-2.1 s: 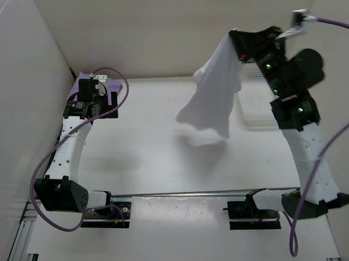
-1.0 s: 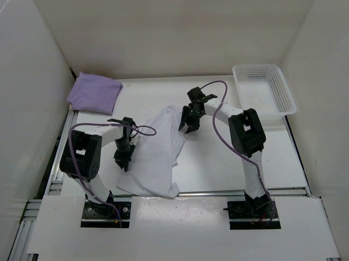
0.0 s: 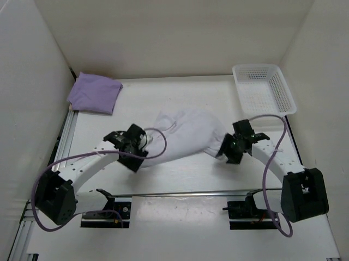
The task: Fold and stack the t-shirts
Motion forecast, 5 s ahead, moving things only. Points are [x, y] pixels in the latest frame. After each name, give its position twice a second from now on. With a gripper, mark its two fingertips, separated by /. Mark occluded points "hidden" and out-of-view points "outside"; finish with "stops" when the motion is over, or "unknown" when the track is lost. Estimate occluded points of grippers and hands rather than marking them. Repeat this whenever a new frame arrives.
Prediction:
white t-shirt: [183, 136] [183, 142] [183, 143] [183, 143] [183, 143] [178, 121] [170, 112] [165, 126] [165, 126] [164, 126] [167, 111]
robot's left gripper: [127, 164]/[136, 170] [122, 157]/[136, 161] [125, 161]/[138, 164] [137, 166]/[137, 166] [137, 166]/[137, 166] [133, 136]/[133, 136] [122, 122]/[122, 122] [111, 153]/[123, 153] [113, 145]/[127, 147] [124, 148]/[134, 150] [128, 151]/[128, 151]
robot's right gripper: [216, 155]/[225, 161] [204, 117]/[214, 121] [177, 114]/[187, 115] [187, 117]/[188, 117] [181, 121]/[190, 122] [183, 104]/[183, 104] [209, 104]/[214, 105] [224, 159]/[233, 165] [216, 141]/[226, 144] [216, 147]/[225, 149] [216, 147]/[216, 147]

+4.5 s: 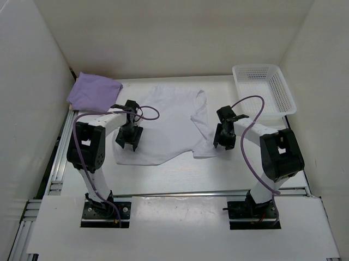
white t-shirt: [164, 127] [167, 112] [170, 97] [180, 125] [176, 140] [175, 139] [175, 138] [171, 146] [173, 134] [176, 76] [175, 102]
robot's left gripper: [124, 148]/[134, 150] [128, 151]/[128, 151] [119, 69]/[119, 69] [117, 133]/[117, 133] [119, 132]/[119, 132] [102, 43]/[102, 43] [112, 104]/[112, 104] [111, 157]/[111, 157] [114, 104]/[114, 104] [98, 34]/[98, 34] [104, 102]/[104, 102]
robot's right gripper: [216, 147]/[225, 149] [216, 147]/[216, 147] [239, 68]/[239, 68] [229, 163]/[229, 163] [221, 140]/[221, 140] [237, 53]/[237, 53] [228, 128]/[228, 128] [221, 171]/[221, 171] [218, 108]/[218, 108] [241, 41]/[241, 41] [229, 137]/[229, 137]

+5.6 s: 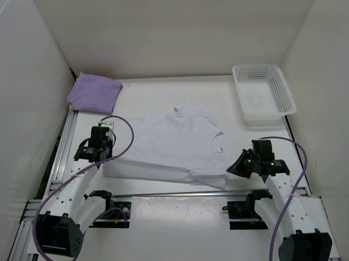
robot's left gripper: [105, 155]/[105, 155] [107, 160]/[107, 160] [107, 159]/[107, 159] [107, 157]/[107, 157] [91, 150]/[107, 149] [100, 169]/[115, 168] [111, 169]/[111, 169] [110, 169]/[110, 169] [110, 169]/[110, 169] [110, 169]/[110, 169] [107, 171]/[108, 171]
robot's right gripper: [228, 170]/[228, 170] [226, 157]/[226, 157] [218, 143]/[218, 143] [219, 138]/[219, 138] [215, 129]/[222, 131] [220, 163]/[227, 166] [221, 167]/[221, 167] [223, 158]/[223, 158] [223, 152]/[232, 156] [219, 165]/[227, 170] [224, 170]/[224, 170]

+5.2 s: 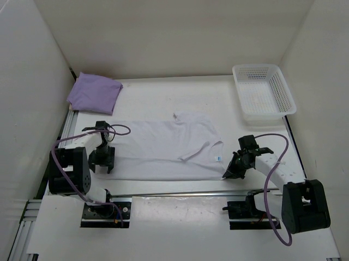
robot's left gripper: [95, 171]/[108, 172] [137, 124]/[149, 130] [179, 151]/[187, 160] [178, 147]/[184, 154] [167, 137]/[176, 145] [166, 130]/[179, 139] [167, 136]/[179, 144] [165, 133]/[178, 139] [108, 152]/[125, 155] [90, 167]/[108, 169] [90, 168]/[108, 169]
robot's right gripper: [224, 177]/[224, 177] [223, 177]/[223, 177] [223, 177]/[223, 177] [223, 177]/[223, 177] [223, 177]/[223, 177] [222, 177]/[222, 177] [221, 177]/[221, 177] [219, 175]/[223, 178] [222, 146]/[226, 147] [198, 139]/[202, 139] [193, 141]/[198, 140]

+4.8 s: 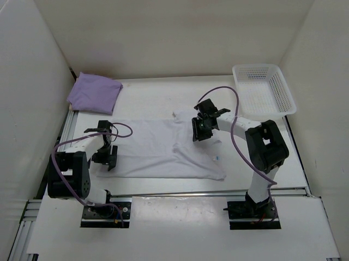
white t-shirt: [165, 147] [165, 147] [165, 147] [165, 147] [165, 147] [165, 147] [165, 147] [164, 150] [164, 153] stops
robot's left gripper: [90, 167]/[108, 169] [90, 168]/[108, 169] [90, 168]/[108, 169] [90, 169]/[108, 170] [90, 170]/[108, 170] [90, 169]/[108, 170] [89, 166]/[107, 164] [91, 172]/[103, 169] [92, 179]/[102, 177] [81, 145]/[99, 141] [99, 131]/[114, 129]
robot's right gripper: [194, 140]/[198, 140] [193, 140]/[194, 140] [197, 140]/[198, 140] [197, 142]/[197, 142] [206, 137]/[206, 137] [204, 135]/[212, 136] [216, 160]/[227, 163] [219, 174]/[220, 174] [224, 176]/[225, 177] [216, 132]/[224, 134] [197, 108]/[205, 110]

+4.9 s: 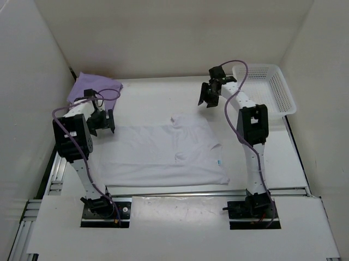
white t-shirt: [164, 154] [164, 154] [164, 154] [163, 165] [163, 165] [163, 166] [164, 167] stops
robot's left gripper: [98, 135]/[113, 132] [103, 130]/[115, 128] [112, 133]/[112, 133] [108, 142]/[108, 142] [106, 149]/[106, 149] [106, 153]/[106, 153] [99, 161]/[108, 160] [95, 157]/[109, 153] [105, 158]/[113, 155] [106, 156]/[106, 156] [99, 169]/[108, 166]
robot's right gripper: [199, 105]/[206, 107] [192, 117]/[196, 118] [197, 122]/[197, 122] [206, 147]/[206, 147] [206, 150]/[206, 150] [206, 158]/[207, 158] [207, 164]/[211, 165] [183, 139]/[191, 138] [185, 146]/[186, 146] [187, 153]/[187, 153] [189, 170]/[192, 170]

